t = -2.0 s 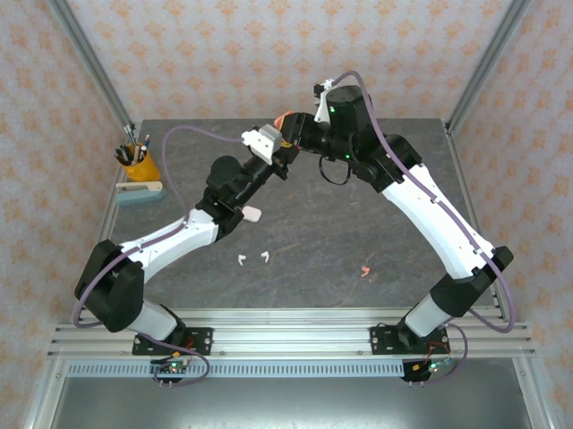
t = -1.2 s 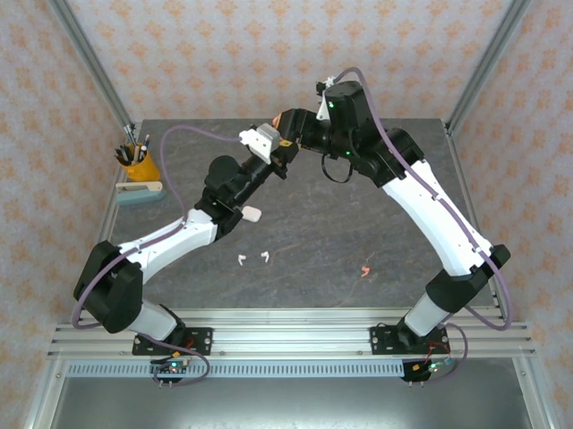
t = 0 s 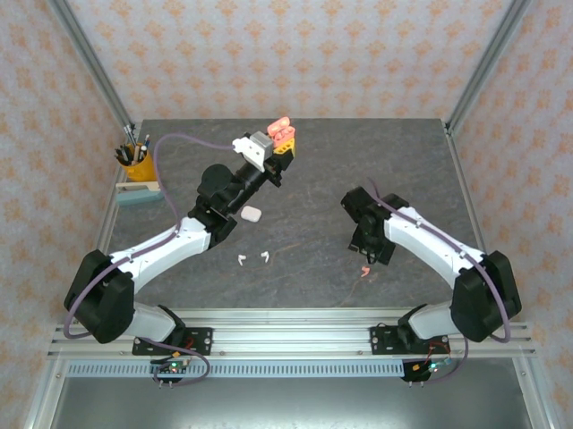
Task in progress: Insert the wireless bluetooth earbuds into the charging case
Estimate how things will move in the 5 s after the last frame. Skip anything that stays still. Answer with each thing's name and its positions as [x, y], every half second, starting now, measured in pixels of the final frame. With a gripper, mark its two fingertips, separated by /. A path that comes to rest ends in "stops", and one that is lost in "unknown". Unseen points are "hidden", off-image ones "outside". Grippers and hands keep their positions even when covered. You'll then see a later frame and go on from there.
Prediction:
pink charging case: [282, 132] [282, 132] [282, 132] [283, 133] [284, 134] [285, 135] [285, 136] [286, 135] [293, 132] stops
pink earbud: [278, 136] [278, 136] [278, 136] [280, 137] [281, 138] [282, 139] [282, 139] [284, 139] [291, 134] stops
robot's left gripper: [285, 135]/[292, 139] [286, 136]/[293, 140] [286, 136]/[293, 140] [287, 136]/[293, 141] [288, 137]/[295, 142] [289, 138]/[296, 143] [289, 139]/[295, 144] [289, 139]/[295, 144] [298, 134]/[304, 139] stops
robot's right gripper: [361, 250]/[380, 257] [359, 260]/[375, 267] [360, 266]/[374, 271] [361, 266]/[371, 271] [365, 268]/[373, 272] [366, 263]/[373, 267] [347, 191]/[355, 195] [343, 117]/[352, 119] [321, 116]/[330, 114] [311, 118]/[319, 115] [305, 112]/[313, 109]

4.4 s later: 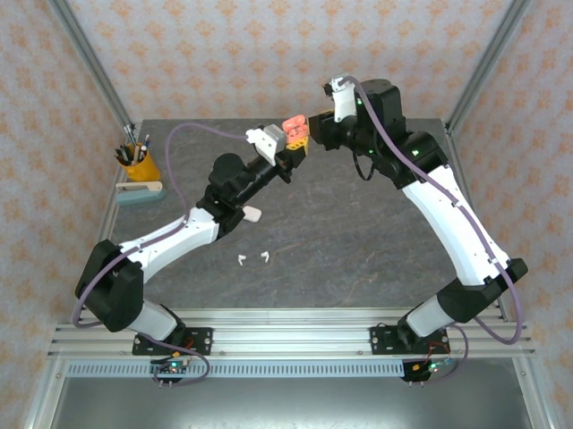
robot's right gripper: [311, 120]/[320, 117] [307, 111]/[316, 107] [302, 114]/[310, 111] [303, 117]/[311, 113] [302, 120]/[309, 116] [302, 124]/[309, 120] [301, 124]/[313, 118] [304, 115]/[317, 109] [314, 97]/[329, 93] [322, 100]/[336, 100] [316, 114]/[328, 113]

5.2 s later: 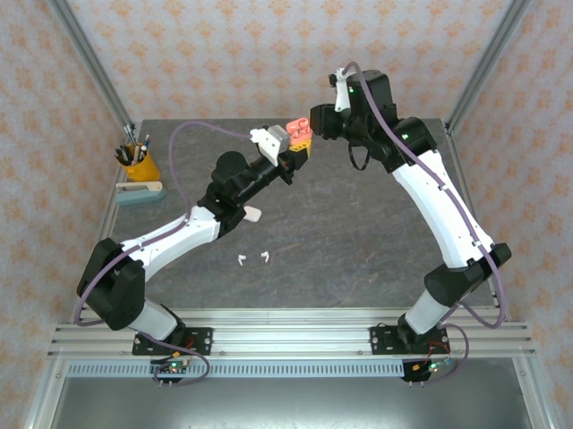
pink charging case: [300, 131] [303, 135] [305, 140] stops
pink earbud: [305, 129] [308, 134] [311, 139] stops
pink earbud: [296, 133] [299, 138] [301, 143] stops
robot's left gripper: [303, 135]/[309, 140] [305, 137]/[311, 142] [309, 144]/[314, 150] stops
robot's right gripper: [314, 116]/[325, 115] [322, 116]/[334, 116] [332, 106]/[343, 110] [324, 126]/[334, 129] [325, 122]/[335, 125] [317, 126]/[326, 130] [315, 130]/[324, 132] [319, 137]/[328, 139] [329, 132]/[338, 135] [337, 130]/[345, 133] [323, 136]/[331, 139]

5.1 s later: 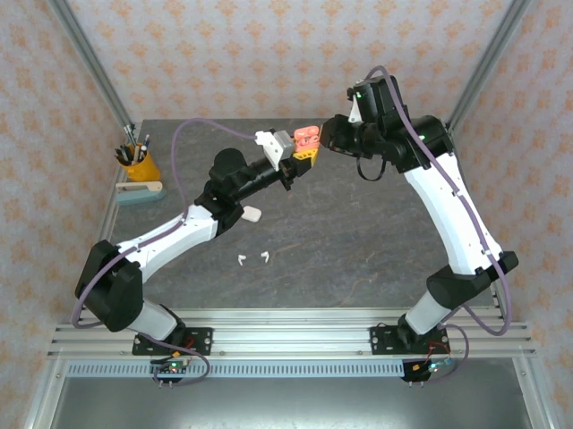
pink charging case: [307, 139] [310, 141] [313, 144] [316, 145] [337, 157] hidden hidden hidden hidden [333, 171] [333, 171]
robot's left gripper: [311, 143]/[316, 149] [311, 143]/[316, 149] [315, 145]/[320, 151] [319, 146]/[324, 151] [338, 163]/[343, 163] [341, 181]/[345, 179] [329, 179]/[344, 171] [301, 178]/[322, 167] [222, 147]/[249, 131] [162, 187]/[186, 163] [157, 194]/[180, 170]
robot's right gripper: [324, 136]/[333, 138] [334, 98]/[342, 101] [308, 124]/[315, 127] [361, 130]/[369, 135] [366, 160]/[374, 165] [365, 167]/[372, 172] [364, 166]/[373, 172] [358, 163]/[375, 175] [291, 187]/[320, 198] [239, 199]/[267, 207] [241, 203]/[267, 211]

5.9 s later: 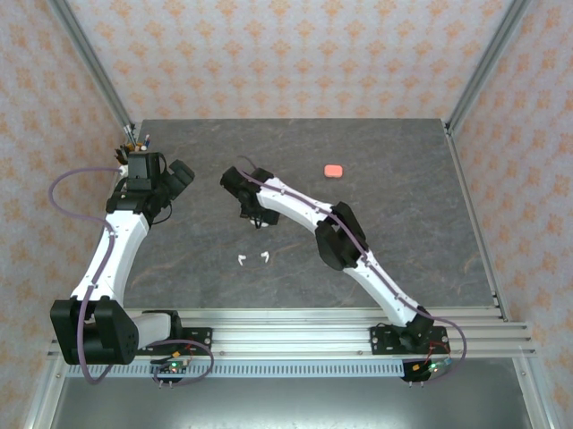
white charging case: [259, 220] [290, 221] [322, 222] [329, 222] [329, 222] [329, 222] [327, 222] [321, 216] [313, 203] [309, 197] [307, 194]
robot's left gripper: [160, 197]/[184, 174] [176, 197]/[197, 173] [216, 188]/[238, 169] [225, 185]/[245, 164] [231, 179]/[252, 160] [232, 184]/[253, 165] [232, 185]/[255, 168] [242, 196]/[264, 182] [274, 213]/[296, 205] [288, 208]/[304, 202] [296, 201]/[310, 195]
robot's right gripper: [254, 215]/[271, 218] [289, 218]/[305, 221] [317, 211]/[335, 216] [316, 216]/[341, 219] [318, 220]/[341, 220] [318, 223]/[340, 223] [320, 223]/[338, 224] [315, 214]/[331, 220] [309, 197]/[321, 208] [305, 190]/[315, 203] [303, 188]/[312, 201]

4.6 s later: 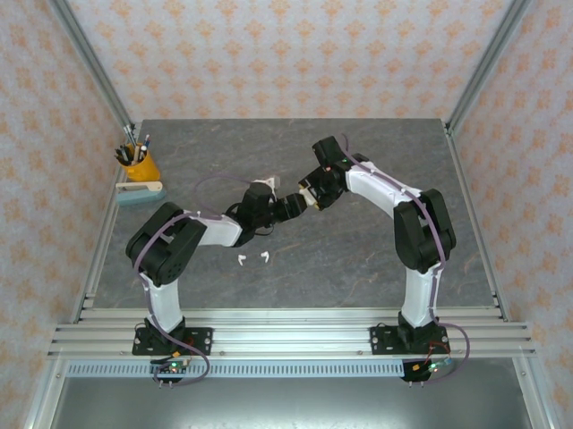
white charging case: [308, 197] [307, 194] [307, 192] [307, 191] [304, 191] [280, 175] [283, 180] [283, 177] [286, 173] [288, 170] [287, 168]
robot's left gripper: [289, 208]/[305, 202] [296, 201]/[310, 195] [302, 195]/[311, 191] [306, 191]/[310, 190] [303, 194]/[306, 192] [280, 178]/[283, 177] [282, 183]/[285, 183] [282, 180]/[285, 179] [284, 179]/[287, 179] [287, 172]/[290, 172] [287, 170]/[290, 170]
robot's right gripper: [304, 190]/[314, 202] [302, 188]/[312, 201] [303, 186]/[312, 199] [303, 184]/[312, 198] [320, 157]/[333, 178] [309, 169]/[323, 180] [288, 177]/[301, 183] [308, 182]/[319, 190] [305, 172]/[312, 177] [301, 174]/[306, 178] [294, 173]/[298, 177]

